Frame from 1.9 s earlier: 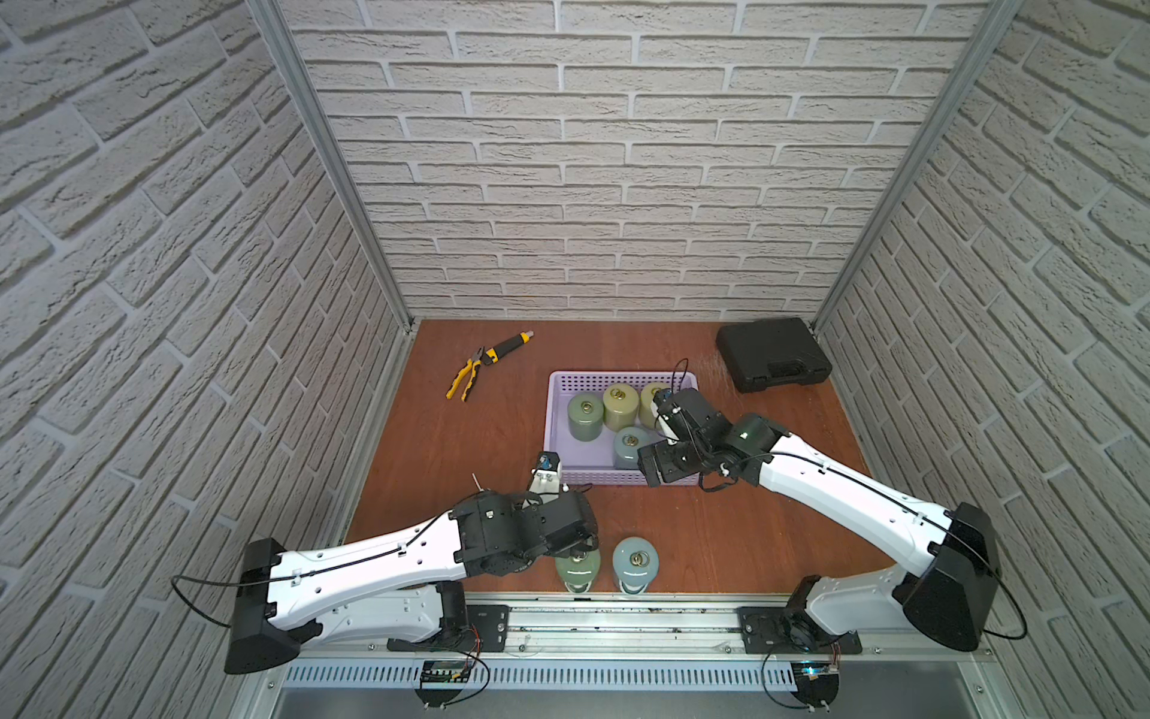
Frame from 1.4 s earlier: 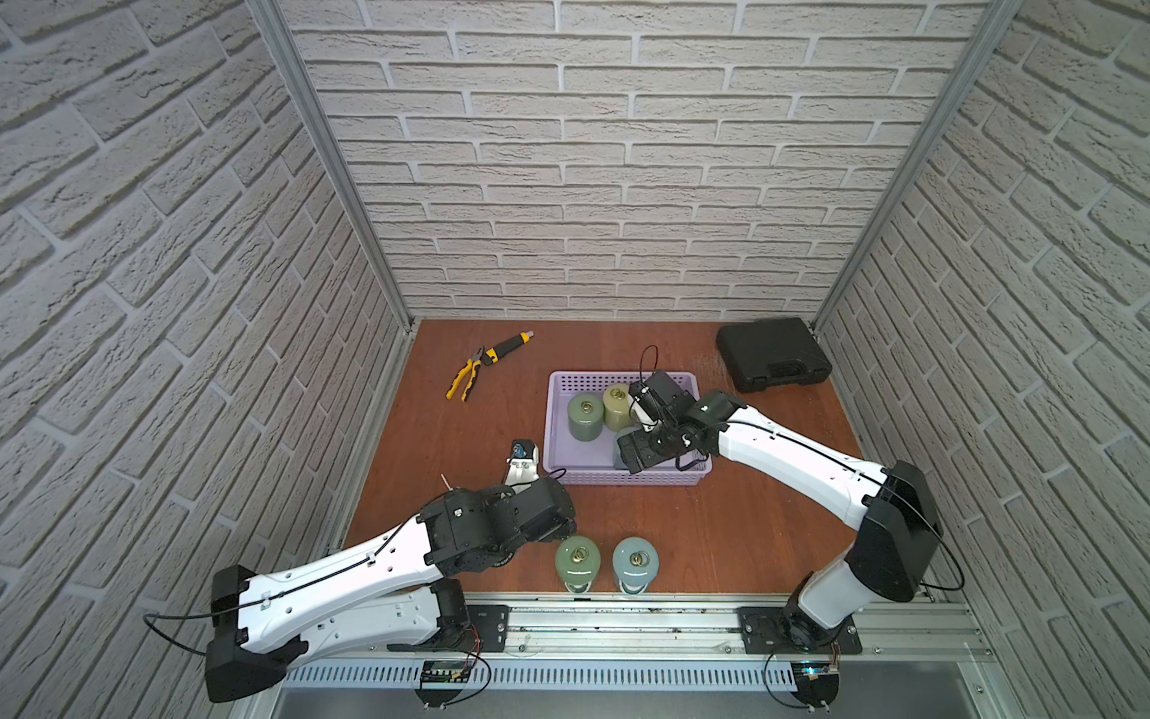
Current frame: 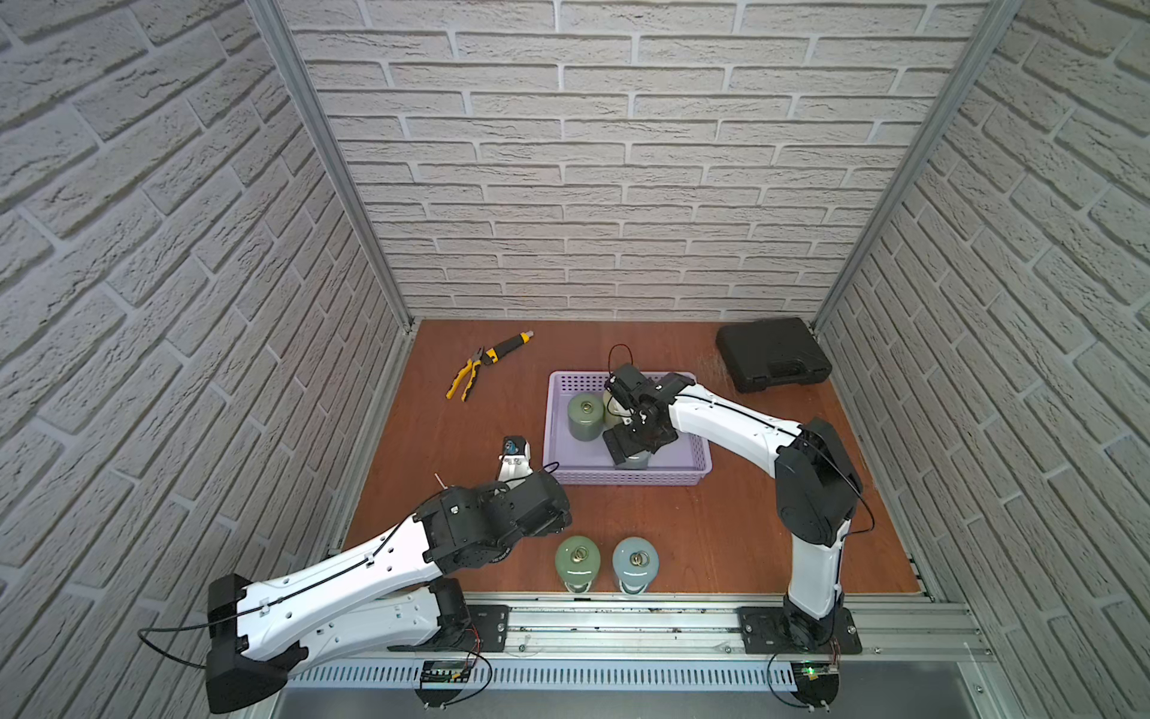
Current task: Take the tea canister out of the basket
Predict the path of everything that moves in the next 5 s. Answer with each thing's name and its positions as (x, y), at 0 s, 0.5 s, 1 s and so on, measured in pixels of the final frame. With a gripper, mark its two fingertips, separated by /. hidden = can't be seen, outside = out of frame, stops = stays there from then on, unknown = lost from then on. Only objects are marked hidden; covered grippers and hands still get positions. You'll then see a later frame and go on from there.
blue-grey tea canister: (631, 449) (634, 450) (637, 451) (641, 445) (649, 441) (663, 451) (675, 474) (686, 500) (692, 526) (693, 542) (692, 553)
robot's right gripper: (614, 453)/(652, 439) (617, 454)/(650, 442) (623, 456)/(656, 443) (625, 443)/(659, 431) (631, 439)/(667, 427) (646, 449)/(684, 439) (658, 470)/(697, 460) (668, 499)/(709, 490) (675, 524)/(716, 516) (669, 543)/(711, 535) (669, 556)/(711, 550)

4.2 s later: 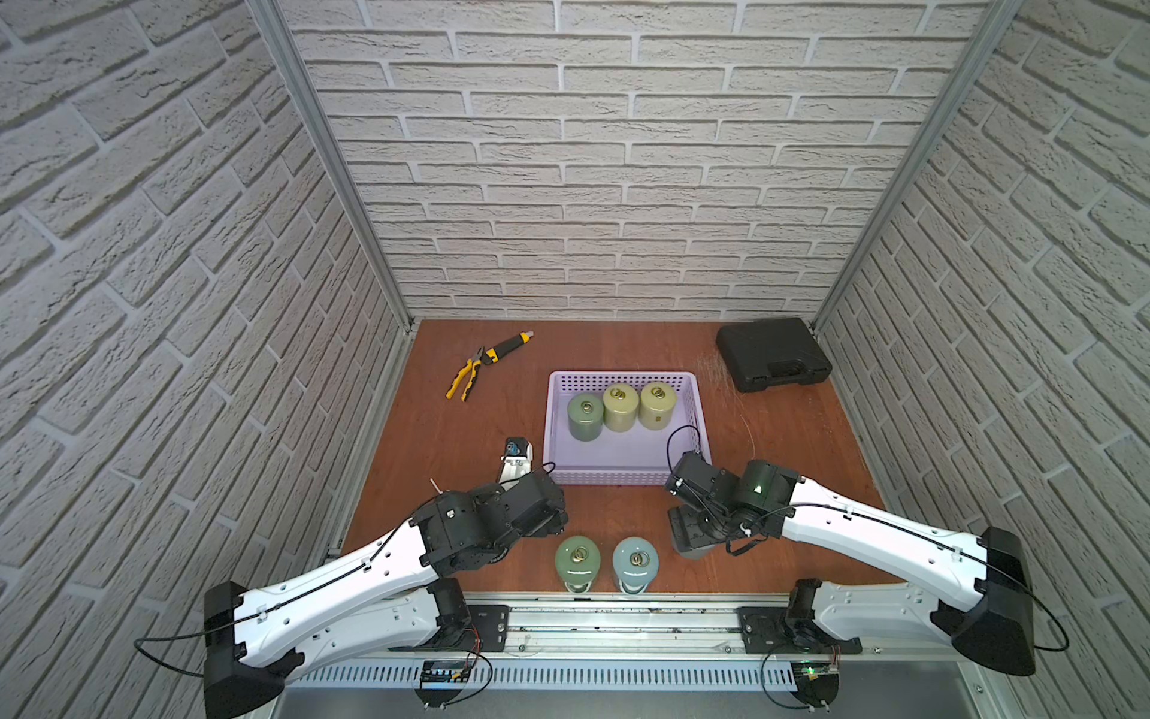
blue-grey tea canister: (694, 536) (693, 547) (691, 557) stops
robot's left gripper: (507, 497)/(558, 498) (505, 499)/(556, 500) (504, 501)/(555, 503) (504, 503)/(555, 504) (503, 503)/(554, 505) (503, 503)/(554, 505) (503, 503)/(554, 505) (503, 503)/(554, 505) (505, 498)/(555, 501) (519, 461)/(567, 467) (539, 428)/(584, 436)
robot's right gripper: (674, 534)/(715, 526) (668, 548)/(710, 541) (668, 560)/(710, 554) (666, 565)/(708, 559) (667, 568)/(709, 563) (667, 570)/(709, 566) (664, 570)/(713, 565) (664, 564)/(714, 558) (662, 539)/(712, 532) (668, 513)/(716, 502) (660, 505)/(702, 484)

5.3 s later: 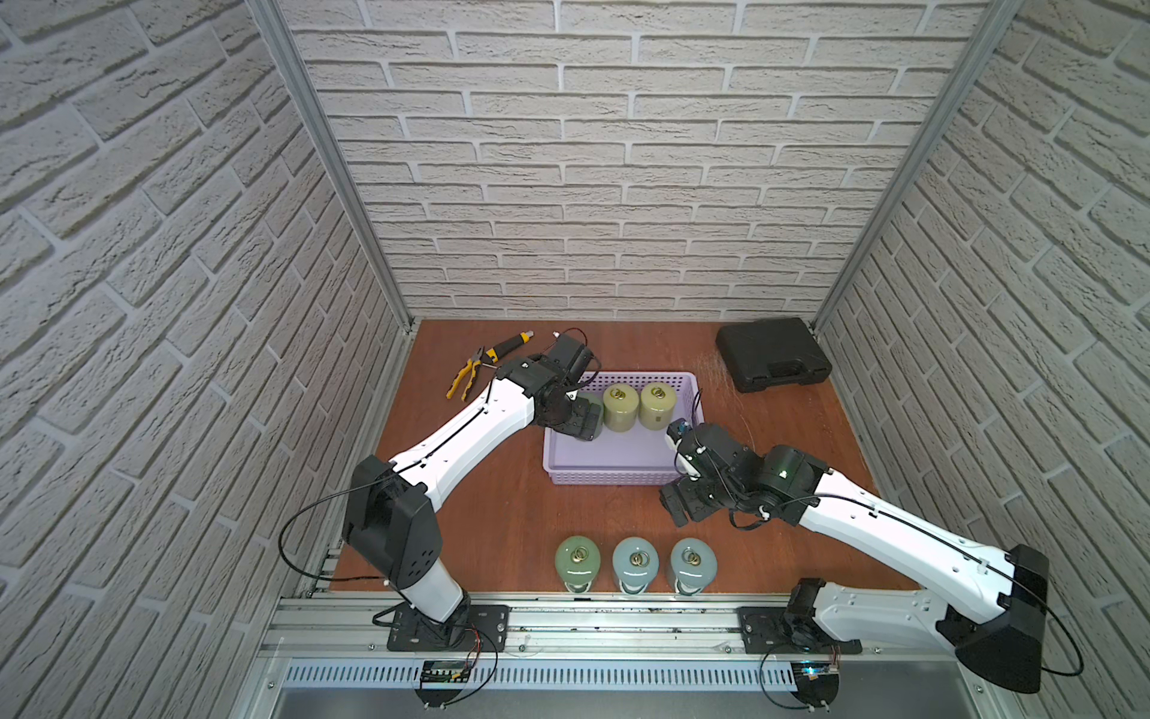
robot's left gripper: (545, 416)/(589, 428) (556, 400)/(597, 415) (561, 403)/(600, 419) (567, 402)/(605, 419) (571, 404)/(605, 419) (572, 405)/(605, 419) (570, 406)/(603, 419) (566, 403)/(600, 417) (561, 400)/(597, 413) (562, 397)/(600, 410) (562, 413)/(603, 427)
robot's right gripper: (661, 501)/(703, 478) (666, 501)/(707, 475) (672, 497)/(713, 471) (683, 500)/(725, 474) (688, 502)/(731, 477) (690, 504)/(734, 479) (691, 503)/(734, 479) (688, 501)/(732, 477) (687, 497)/(730, 473) stops

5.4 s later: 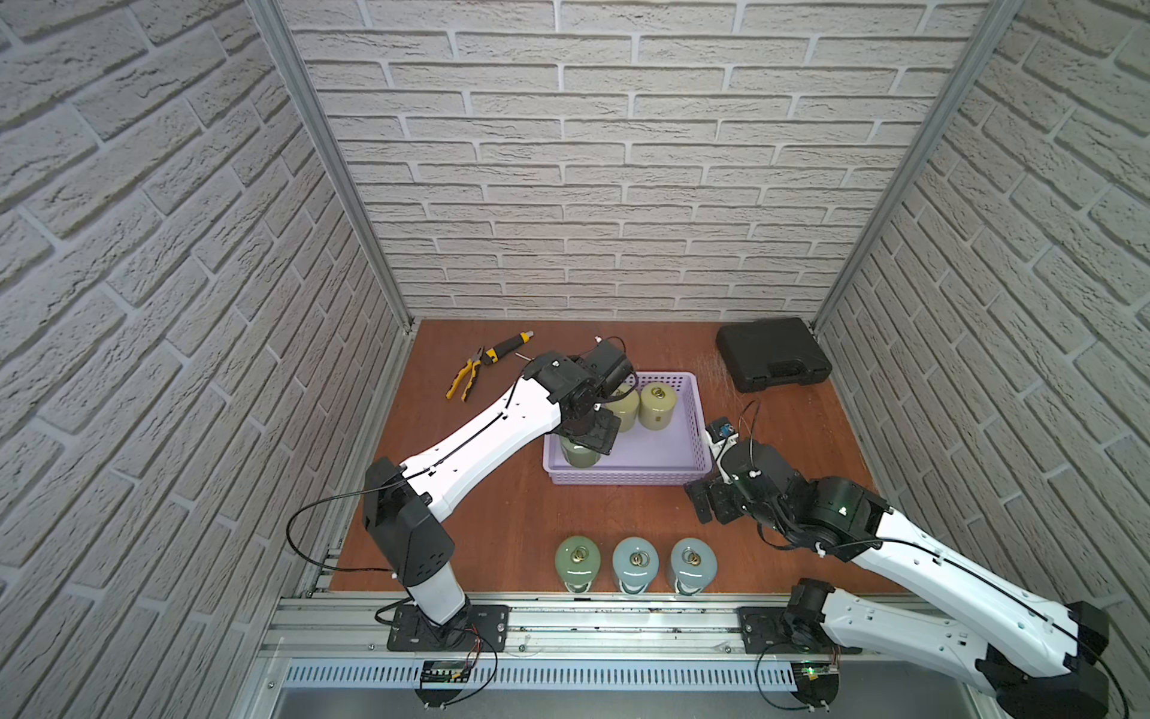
green tea canister: (580, 446) (582, 467) (582, 482) (581, 490) (580, 498) (580, 504) stops
robot's left gripper: (562, 428)/(604, 442) (563, 450)/(607, 463) (564, 469)/(608, 482) (560, 477)/(604, 488) (560, 485)/(603, 495) (559, 495)/(601, 505) (561, 499)/(603, 508) (561, 503)/(603, 512) (561, 505)/(603, 514) (556, 499)/(604, 507) (555, 484)/(604, 489)
robot's right gripper: (685, 488)/(731, 469) (685, 485)/(732, 468) (685, 484)/(732, 468) (685, 484)/(732, 469) (686, 484)/(733, 469) (685, 485)/(733, 469) (685, 485)/(732, 469) (685, 484)/(733, 468) (685, 481)/(733, 466) (675, 472)/(722, 455) (662, 451)/(704, 435)

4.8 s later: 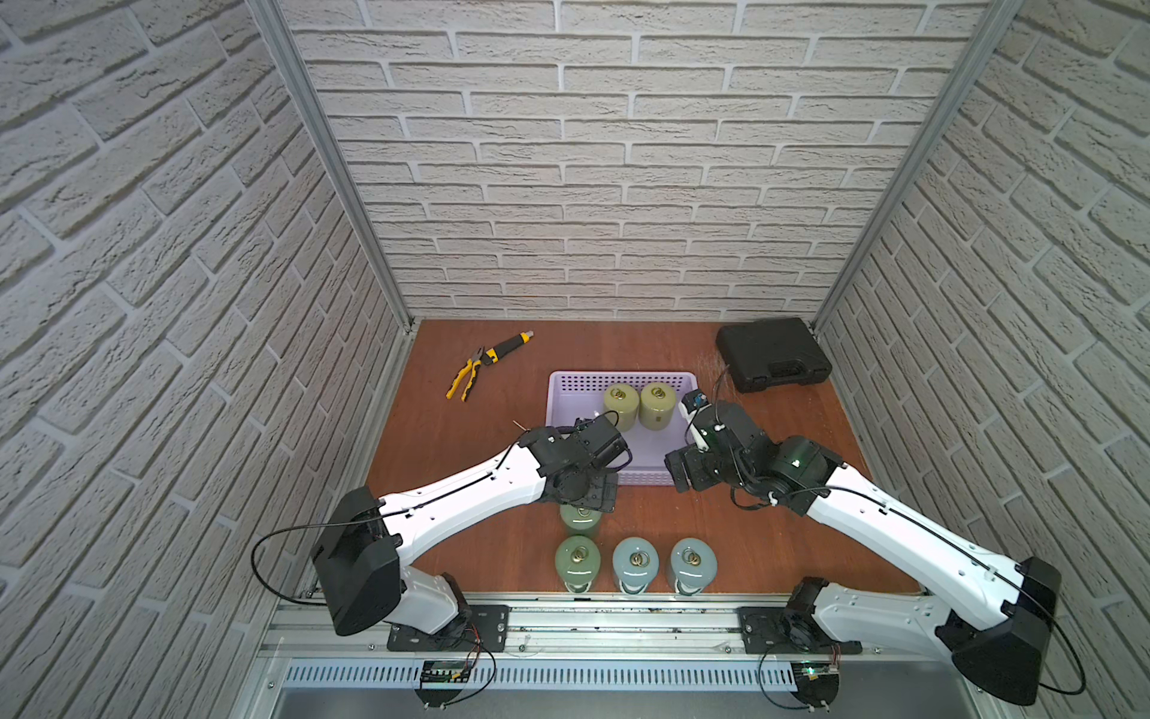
yellow tea canister: (658, 406) (658, 406) (658, 406) (657, 407) (656, 408) (656, 408) (656, 408) (658, 410) (666, 409) (665, 421) (658, 455)
robot's left gripper: (557, 491)/(605, 497) (546, 473)/(595, 477) (533, 462)/(582, 464) (522, 454)/(571, 454) (515, 450)/(564, 450) (512, 449)/(560, 448) (511, 447)/(559, 446) (513, 447)/(560, 445) (518, 444)/(564, 444) (514, 446)/(561, 444) (509, 453)/(556, 447)
robot's right gripper: (666, 463)/(711, 446) (660, 444)/(701, 427) (656, 432)/(695, 416) (649, 421)/(686, 407) (643, 410)/(679, 397) (642, 402)/(677, 390) (640, 404)/(674, 393) (644, 405)/(674, 396) (652, 405)/(684, 398) (650, 411)/(684, 401) (642, 452)/(676, 436)

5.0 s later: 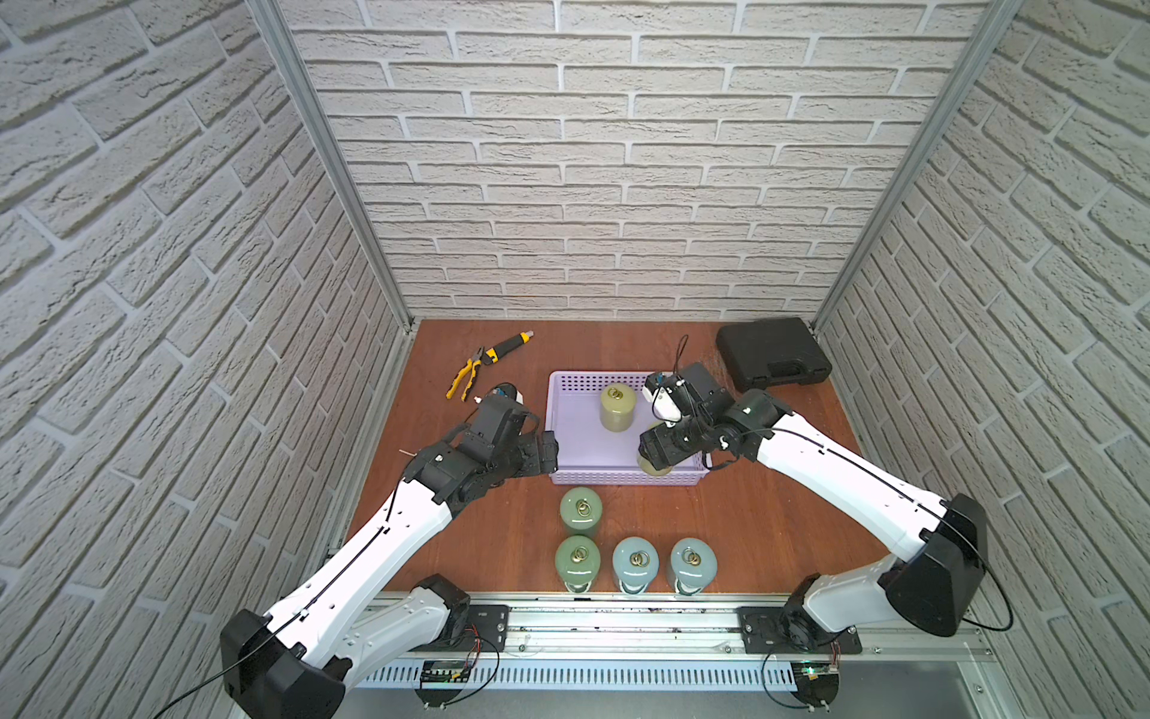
yellow tea canister: (658, 453) (659, 477) (653, 492) (645, 501) (639, 504) stops
robot's left gripper: (510, 453)/(556, 447) (506, 466)/(552, 458) (506, 466)/(552, 458) (506, 467)/(552, 458) (503, 469)/(550, 461) (501, 472)/(548, 464) stops
robot's right gripper: (642, 450)/(675, 434) (645, 482)/(680, 464) (636, 494)/(671, 474) (621, 504)/(656, 484) (612, 506)/(647, 488) (607, 508)/(643, 494) (605, 511)/(642, 498) (607, 515)/(644, 502) (608, 515)/(644, 502) (604, 510)/(648, 495) (604, 488)/(649, 472)

